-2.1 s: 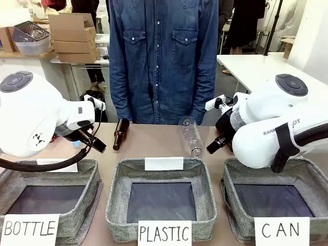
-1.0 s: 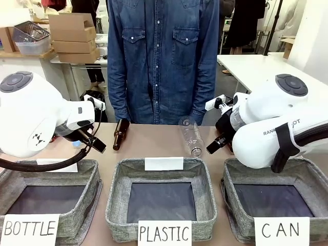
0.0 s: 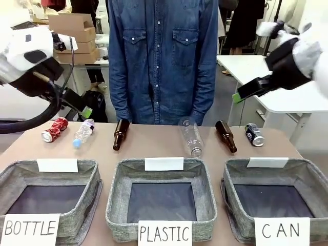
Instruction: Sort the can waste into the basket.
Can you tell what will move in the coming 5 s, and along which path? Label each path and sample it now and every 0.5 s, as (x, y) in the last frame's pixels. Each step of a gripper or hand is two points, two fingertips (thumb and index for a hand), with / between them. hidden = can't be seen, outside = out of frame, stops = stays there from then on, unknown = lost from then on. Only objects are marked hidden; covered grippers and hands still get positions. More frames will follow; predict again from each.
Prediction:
large clear plastic bottle: (191, 136) (191, 136) (191, 136) (191, 136) (193, 137) (190, 125) (163, 71) (160, 46) (150, 104) (145, 189) (155, 200)
hand on the right: outside outside outside outside (182, 108)/(187, 115) (180, 114)/(190, 122) (176, 58)/(161, 82) (176, 45)/(154, 56) (158, 85)/(168, 105) (141, 168)/(152, 177) (150, 184)/(161, 196)
robot's left gripper: (88, 114)/(66, 105) (31, 92)/(26, 110) (26, 90)/(22, 112) (28, 94)/(19, 112) (40, 100)/(15, 104) (44, 100)/(19, 103) (52, 119)/(33, 117) (60, 128)/(44, 128) (66, 132)/(53, 132) (65, 133)/(55, 132) (62, 133)/(58, 133)
robot's right gripper: (257, 93)/(236, 98) (292, 98)/(290, 77) (295, 102)/(293, 78) (300, 101)/(298, 78) stops

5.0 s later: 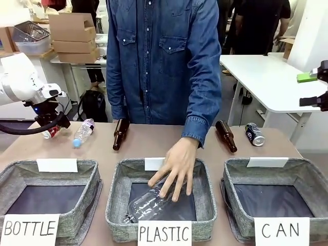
crushed red can: (55, 127) (40, 123) (26, 120) (30, 120) (112, 133) (193, 146) (250, 157) (268, 165) (283, 174) (275, 189) (272, 204)
small plastic bottle with blue cap: (84, 133) (84, 133) (84, 133) (84, 133) (84, 133) (84, 133) (84, 133) (83, 133) hidden (156, 71) (160, 62)
hand on the left: outside outside outside outside outside outside outside (95, 132)/(77, 133) outside (150, 64)/(165, 79) (150, 60)/(170, 67)
hand on the right: (150, 184)/(161, 196) (161, 163)/(170, 171) (173, 141)/(179, 146) (182, 123)/(186, 126) outside outside outside outside outside outside outside
robot's left gripper: (62, 133)/(58, 133) (58, 130)/(58, 130) (47, 117)/(47, 117) (31, 129)/(31, 129) (54, 125)/(54, 125) (199, 148)/(199, 148) (270, 175)/(270, 175) (279, 176)/(279, 176) (305, 185)/(279, 170) (301, 179)/(280, 167) (300, 183)/(271, 166)
robot's right gripper: (299, 102)/(297, 79) (299, 102)/(297, 79) (299, 102)/(298, 78) (300, 101)/(298, 78) (303, 100)/(301, 76) outside outside stops

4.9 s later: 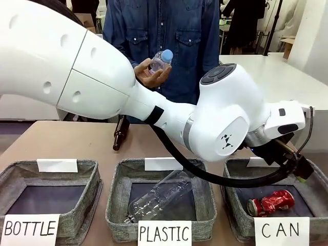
crushed red can: (271, 203) (274, 207) stops
small plastic bottle with blue cap: (160, 63) (161, 60) (160, 59) (154, 80) (133, 159) (127, 197) (130, 199) stops
hand on the left: (150, 60)/(170, 67) outside (149, 57)/(169, 64) (147, 75)/(162, 84) (144, 143)/(134, 154) (148, 165)/(138, 180) (148, 128)/(143, 138) (150, 115)/(146, 118) outside outside outside
hand on the right: outside outside outside outside outside (201, 125)/(205, 128) (206, 126)/(209, 129) outside outside (190, 125)/(194, 128) (205, 112)/(211, 117)
robot's left gripper: (304, 180)/(274, 163) (237, 190)/(209, 172) (92, 123)/(62, 128) outside outside outside outside outside (22, 94)/(11, 127) stops
robot's right gripper: outside outside outside (281, 105)/(281, 69) (285, 111)/(282, 75) (284, 111)/(280, 75) (284, 110)/(281, 75) (277, 115)/(267, 84) (294, 121)/(268, 110) (300, 121)/(273, 111) (275, 128)/(255, 123)

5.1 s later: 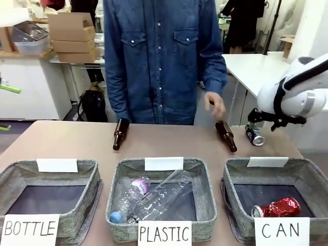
dark blue can: (255, 134) (255, 134) (255, 134) (255, 134) (255, 134) (255, 134) (255, 134) (255, 134) (256, 133) (256, 132) (265, 135)
brown glass bottle: (225, 135) (225, 135) (224, 134) (186, 80) (166, 44) (162, 41) (139, 68) (92, 133) (54, 187) (51, 194) (50, 197)
hand on the left: outside outside outside outside outside (149, 75)/(155, 92) (135, 63)/(143, 90) (97, 127)/(90, 145) (67, 174)/(48, 186) (73, 156)/(54, 165) outside
hand on the right: (208, 109)/(214, 114) (216, 135)/(229, 140) (215, 134)/(228, 139) (184, 70)/(173, 86) (173, 40)/(152, 44) (171, 35)/(150, 43) (175, 49)/(159, 58) (184, 90)/(178, 96) (192, 123)/(194, 126) stops
robot's left gripper: (21, 93)/(10, 126) (21, 93)/(10, 126) (20, 93)/(10, 126) (20, 93)/(10, 126) (21, 93)/(10, 126) (20, 93)/(10, 126) (20, 93)/(10, 126) (20, 93)/(10, 126) (20, 93)/(10, 126) outside outside
robot's right gripper: (272, 130)/(252, 126) (268, 132)/(249, 127) (290, 125)/(274, 113) (304, 134)/(291, 117) (259, 124)/(242, 116) (265, 131)/(246, 129) (264, 138)/(249, 136) (259, 138)/(251, 136) (260, 136)/(252, 135) (260, 136)/(252, 134) (264, 128)/(256, 125)

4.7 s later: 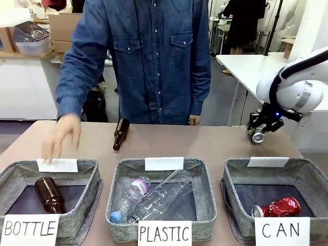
crushed red can: (276, 209) (276, 209) (276, 209) (276, 209) (282, 211) (286, 212) stops
dark blue can: (256, 132) (272, 137) (288, 143) (300, 147) (273, 174) (255, 192) stops
brown glass bottle: (121, 133) (121, 133) (121, 133) (121, 133) (121, 133) (122, 134) (145, 90) (158, 51) (127, 89) (81, 162) (65, 191)
hand on the left: (75, 149)/(57, 157) outside outside outside (132, 108)/(128, 111) (132, 120)/(122, 125) (144, 84)/(152, 93) (148, 51)/(173, 52) (125, 86)/(130, 90) (88, 150)/(80, 163) (77, 170)/(68, 180)
robot's left gripper: outside outside (66, 113)/(56, 145) (62, 109)/(53, 142) (62, 108)/(53, 141) (62, 108)/(53, 141) (62, 108)/(53, 141) (62, 108)/(53, 141) (62, 108)/(53, 141) (49, 107)/(39, 138) outside
robot's right gripper: (259, 134)/(252, 132) (280, 123)/(271, 119) (320, 137)/(313, 134) (314, 151)/(309, 152) (311, 140)/(304, 142) (312, 137)/(304, 140) (311, 110)/(311, 84) (307, 112)/(306, 87) stops

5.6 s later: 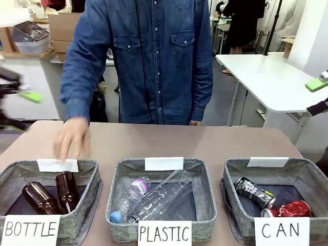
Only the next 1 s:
hand on the left: (87, 156)/(75, 158) (129, 116)/(126, 119) outside
robot's left gripper: (38, 102)/(26, 128) (98, 112)/(90, 135) (99, 110)/(90, 133)

